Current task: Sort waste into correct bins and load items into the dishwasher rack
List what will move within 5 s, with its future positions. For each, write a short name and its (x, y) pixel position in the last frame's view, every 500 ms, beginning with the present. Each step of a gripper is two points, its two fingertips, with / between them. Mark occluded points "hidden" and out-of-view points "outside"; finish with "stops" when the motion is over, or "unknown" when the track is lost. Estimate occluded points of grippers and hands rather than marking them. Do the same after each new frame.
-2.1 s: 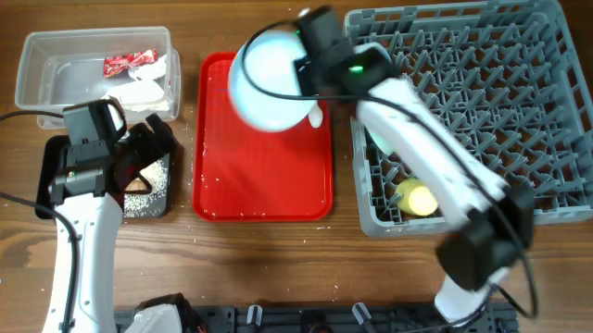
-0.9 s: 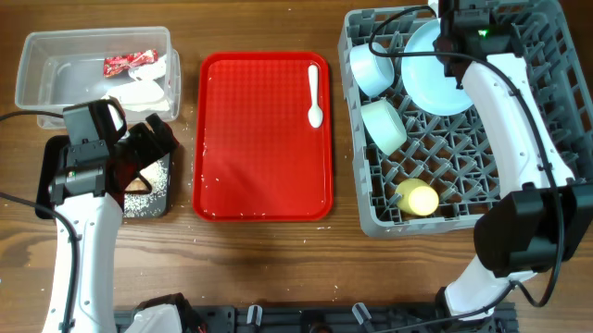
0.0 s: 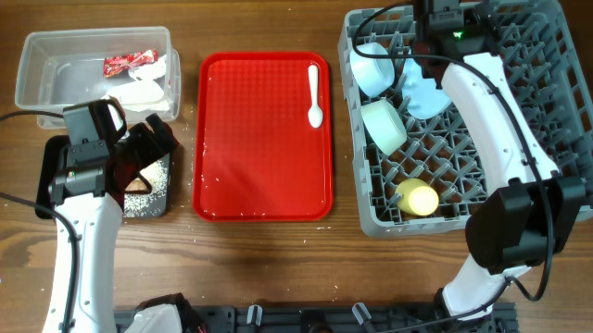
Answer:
robot's right gripper: (442, 47)/(491, 22) (315, 50)/(357, 29) (291, 101)/(310, 96) (305, 113)/(320, 112) (314, 112)/(323, 111) (305, 114)/(324, 113) (309, 114)/(320, 114) (311, 116)/(320, 116) (317, 118)/(318, 118) (348, 72)/(349, 72) (444, 116)/(445, 117)

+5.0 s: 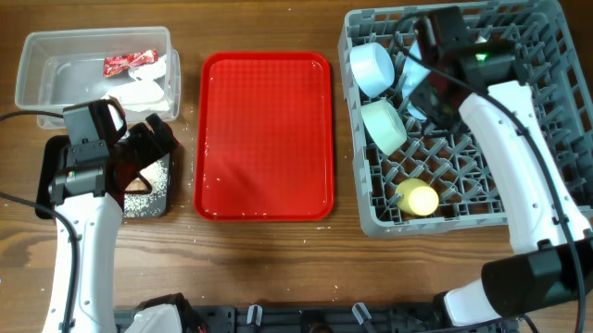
white plastic spoon: hidden (443, 155) (454, 159) stops
robot's left gripper: (130, 154)/(169, 129) (130, 154)/(169, 129) (130, 154)/(169, 129) (130, 154)/(169, 129) (130, 154)/(169, 129) (130, 154)/(169, 129) (130, 154)/(169, 129) (130, 154)/(169, 129) (130, 153)/(169, 128) (124, 142)/(169, 127) (144, 172)/(188, 166)
robot's right gripper: (444, 116)/(445, 117) (427, 141)/(441, 158) (426, 136)/(453, 163) (436, 155)/(491, 172) (430, 125)/(486, 130) (412, 163)/(462, 155) (404, 176)/(451, 168) stops

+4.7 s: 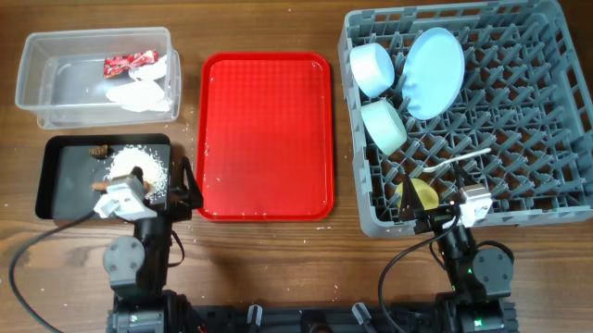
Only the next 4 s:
robot's left gripper: (140, 167)/(184, 158) (149, 179)/(191, 172) stops

